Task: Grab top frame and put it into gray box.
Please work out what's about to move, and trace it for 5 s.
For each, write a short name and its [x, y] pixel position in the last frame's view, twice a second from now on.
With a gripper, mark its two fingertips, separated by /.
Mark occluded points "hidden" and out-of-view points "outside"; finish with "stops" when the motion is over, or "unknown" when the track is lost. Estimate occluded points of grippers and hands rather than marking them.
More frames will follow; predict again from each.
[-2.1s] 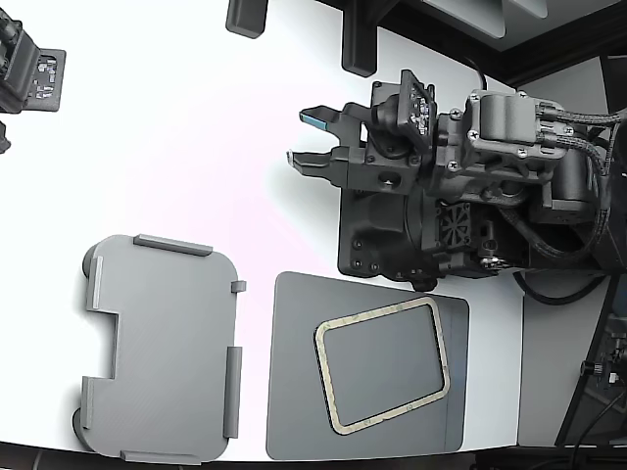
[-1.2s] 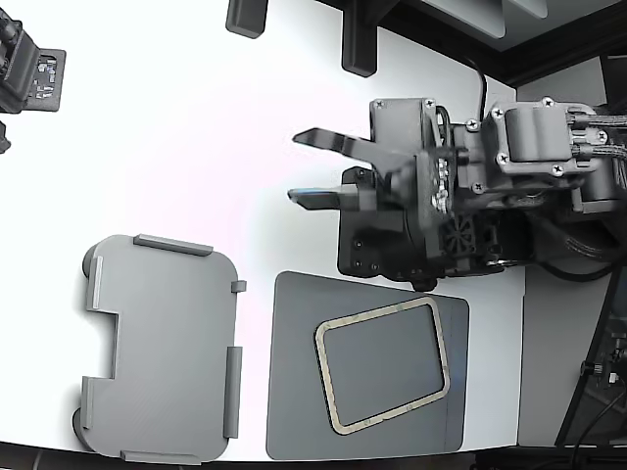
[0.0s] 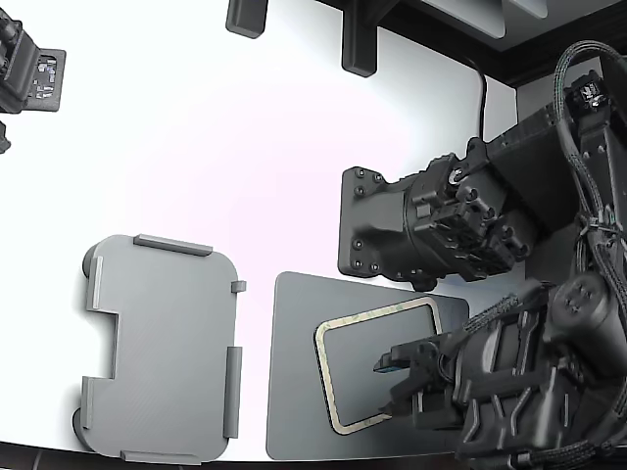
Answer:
beige rectangular frame: [383, 361] [383, 361] [383, 361] [383, 361] [383, 361] [383, 361] [383, 361] [384, 360] [384, 359] [384, 360] [378, 375]
black robot gripper: [374, 369]/[379, 410] [404, 393]/[410, 431] [414, 400]/[423, 437] [419, 400]/[428, 435] [418, 393]/[425, 428] [412, 390]/[419, 423] [412, 392]/[418, 420] [413, 395]/[418, 416] [413, 396]/[417, 412] [409, 403]/[412, 414] [389, 432]/[388, 443]

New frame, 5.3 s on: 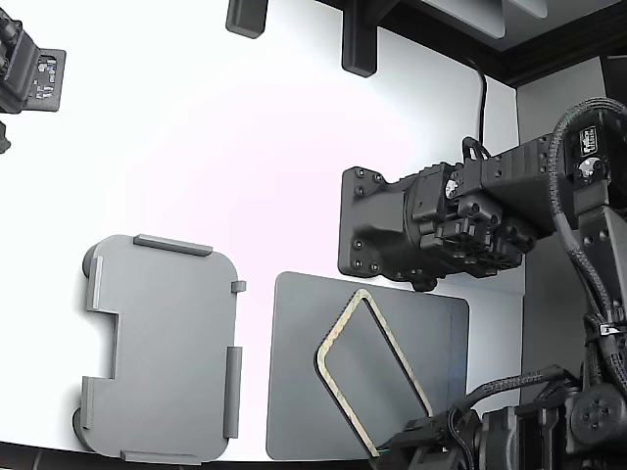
beige rectangular frame: [375, 384] [318, 406] [274, 390] [217, 413] [179, 378] [172, 363] [172, 362] [168, 356] [168, 353] stops
black robot gripper: [377, 449]/[374, 460] [287, 401]/[290, 412] [244, 345]/[248, 359] [217, 316]/[211, 333] [218, 320]/[216, 331] [228, 327]/[227, 335] [227, 328]/[226, 336] [223, 323]/[222, 331] [222, 319]/[221, 327] [221, 316]/[220, 324] [219, 314]/[218, 322]

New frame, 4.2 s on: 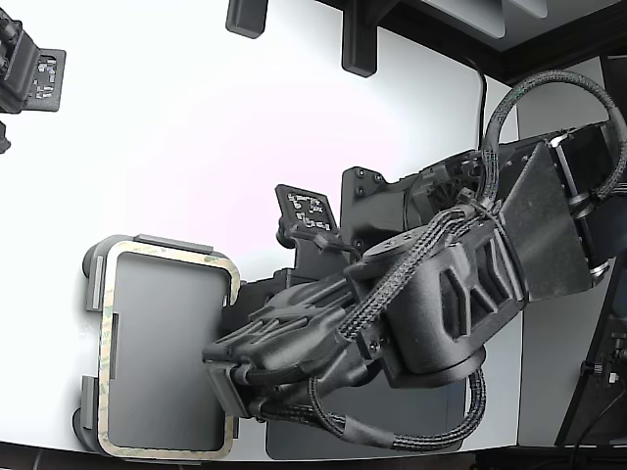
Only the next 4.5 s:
black robot gripper: [221, 317]/[220, 325] [220, 315]/[219, 323] [219, 314]/[218, 322] [218, 314]/[218, 322] [218, 314]/[218, 322] [218, 315]/[217, 323] [218, 316]/[211, 320] [205, 282]/[188, 276] [209, 205]/[189, 205] [268, 142]/[254, 172]

